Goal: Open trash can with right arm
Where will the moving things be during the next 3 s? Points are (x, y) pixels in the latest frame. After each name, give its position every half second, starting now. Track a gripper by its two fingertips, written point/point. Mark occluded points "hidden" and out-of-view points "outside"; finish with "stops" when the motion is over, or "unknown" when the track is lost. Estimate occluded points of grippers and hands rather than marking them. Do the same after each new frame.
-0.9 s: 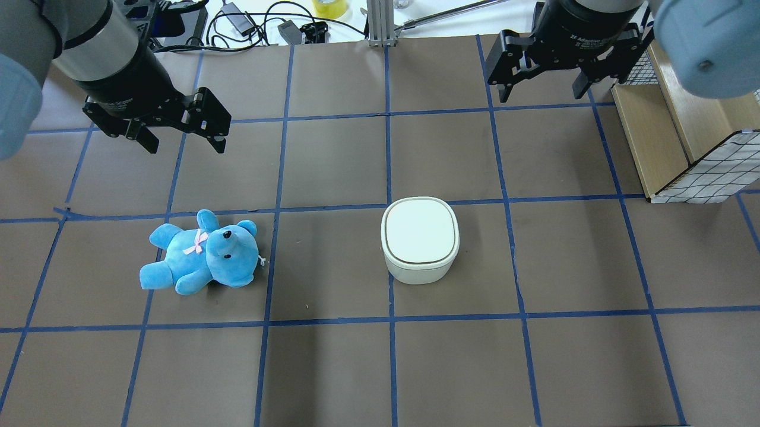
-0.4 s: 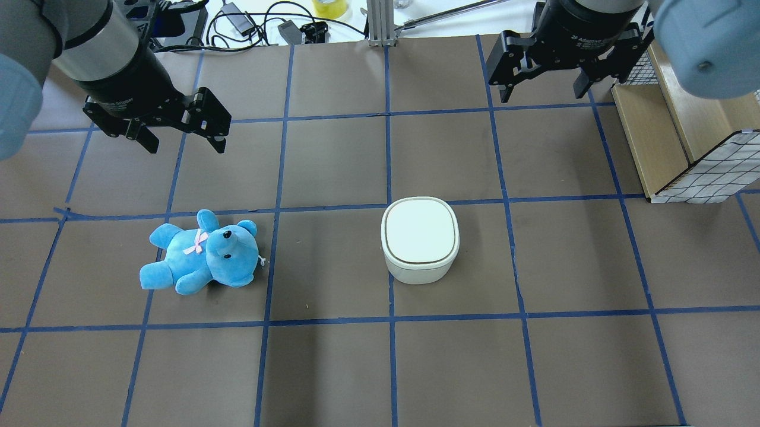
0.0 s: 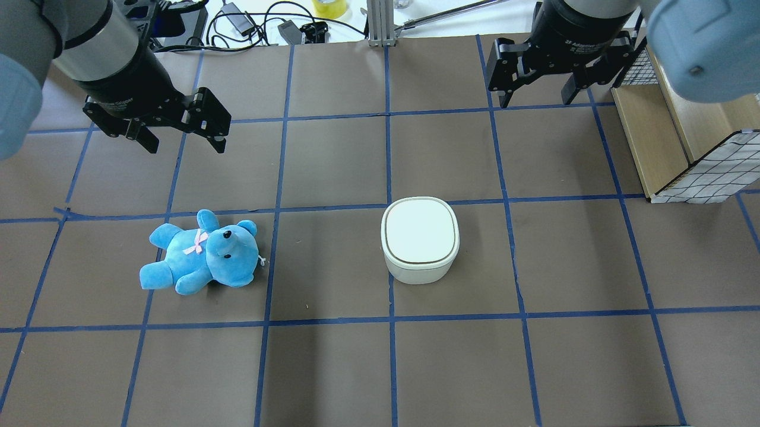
robot's right gripper: (503, 101)/(565, 98) (468, 157)/(485, 155) (440, 228)/(440, 228) (438, 242)/(438, 242) (435, 236)/(438, 236) (437, 171)/(484, 166) (510, 116)/(574, 109)

